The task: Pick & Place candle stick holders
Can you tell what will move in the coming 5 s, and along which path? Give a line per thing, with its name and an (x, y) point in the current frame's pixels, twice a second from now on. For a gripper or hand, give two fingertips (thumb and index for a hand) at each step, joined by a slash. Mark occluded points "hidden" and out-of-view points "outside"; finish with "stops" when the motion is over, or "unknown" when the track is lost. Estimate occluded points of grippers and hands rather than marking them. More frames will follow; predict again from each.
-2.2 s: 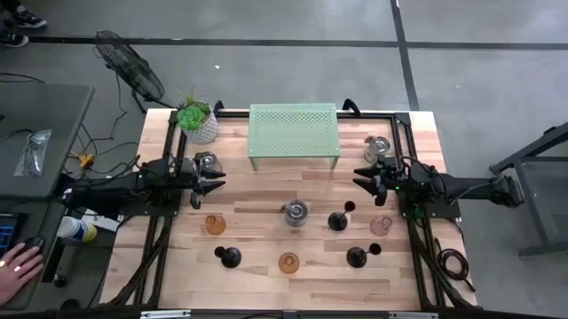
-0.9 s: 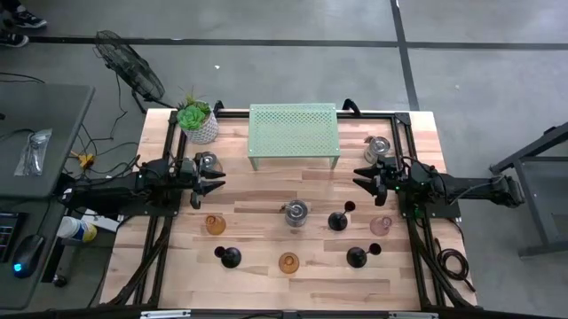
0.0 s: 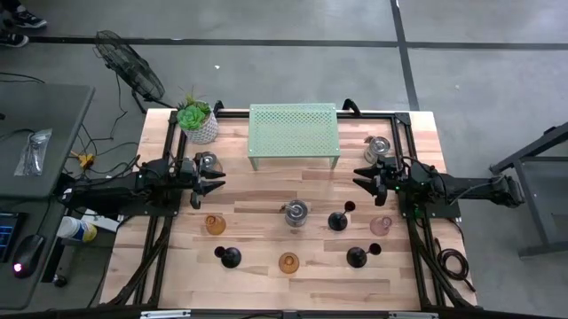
robot's left gripper: (226, 175)/(226, 182) (226, 175)/(226, 182) (226, 175)/(226, 182) (225, 175)/(225, 181) (215, 158)/(220, 169) (204, 170)/(213, 179) (199, 177)/(212, 185) (199, 161)/(217, 169) (196, 153)/(217, 162) stops

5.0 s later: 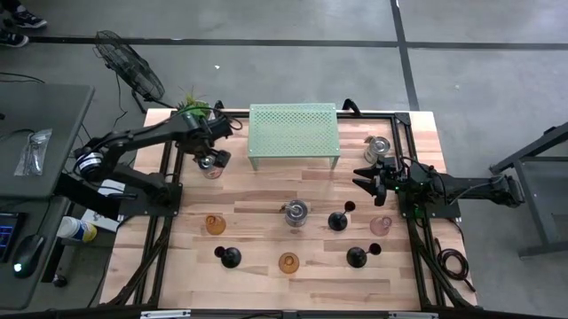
pinkish clear glass candle holder: (209, 165) (209, 165) (209, 165) (209, 165) (211, 161) (215, 154) (228, 129) (241, 105) (254, 103) (258, 104) (259, 107)
hand on the right: outside outside outside outside outside outside outside (243, 317)/(233, 309) (262, 315)/(256, 293) (265, 311)/(262, 284) (265, 307)/(262, 282)
robot's left gripper: (197, 152)/(217, 160) (198, 154)/(218, 163) (201, 159)/(220, 169) (202, 160)/(220, 170) (205, 160)/(221, 170) (206, 150)/(223, 159) (217, 122)/(234, 132) (240, 100)/(253, 115) (252, 97)/(264, 112) stops

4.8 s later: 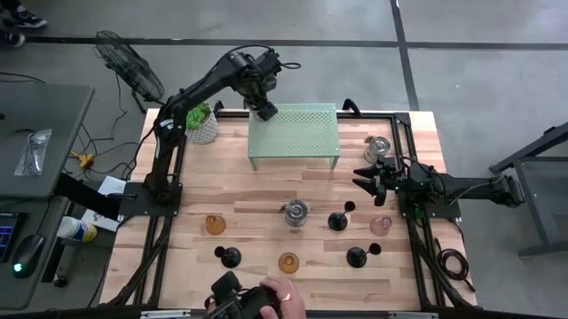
robot's left gripper: (252, 99)/(264, 113) (252, 103)/(264, 116) (252, 101)/(266, 116) (253, 98)/(267, 112) (256, 96)/(269, 111) (255, 95)/(269, 110) (259, 93)/(272, 109) (259, 89)/(272, 106) (265, 92)/(276, 112) (281, 122)/(287, 146) (280, 163)/(291, 184)

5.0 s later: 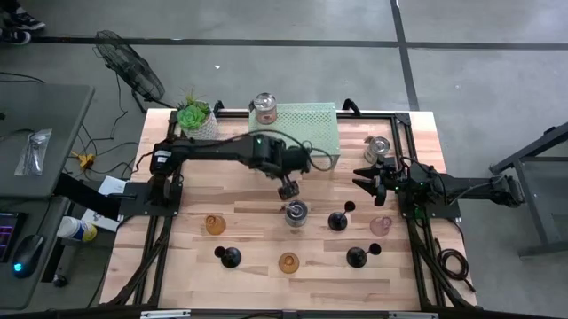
robot's left gripper: (280, 163)/(291, 184) (285, 186)/(300, 202) (290, 195)/(305, 212) (292, 197)/(306, 215) (292, 198)/(305, 216) (294, 200)/(306, 219) (294, 204)/(305, 224) (299, 205)/(308, 226) (301, 205)/(310, 226) (300, 205)/(309, 223) (295, 188)/(306, 206)

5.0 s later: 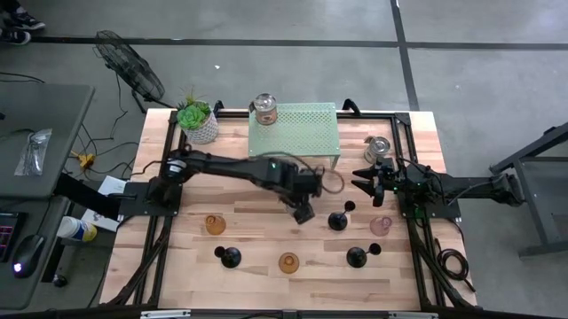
grey glass candle holder: (296, 202) (295, 154) (292, 124) (296, 121) (293, 117) (292, 116) (291, 117) (290, 117) hidden hidden hidden
robot's left gripper: (295, 188)/(306, 206) (292, 140)/(306, 157) (286, 111)/(300, 126) (288, 111)/(304, 123) (282, 108)/(301, 114) (282, 108)/(301, 114) (281, 107)/(301, 114) (281, 104)/(302, 112) (283, 97)/(304, 107) (281, 87)/(300, 100) (300, 127)/(301, 128)

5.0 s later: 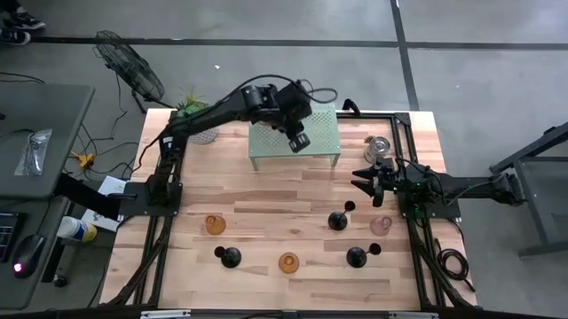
robot's left gripper: (300, 127)/(301, 128) (302, 137)/(302, 137) (296, 131)/(296, 131) (292, 119)/(292, 119) (290, 114)/(290, 114) (290, 114)/(290, 114) (274, 121)/(274, 121) (266, 112)/(266, 112) (269, 116)/(269, 116) (285, 120)/(285, 120) (287, 114)/(287, 114)

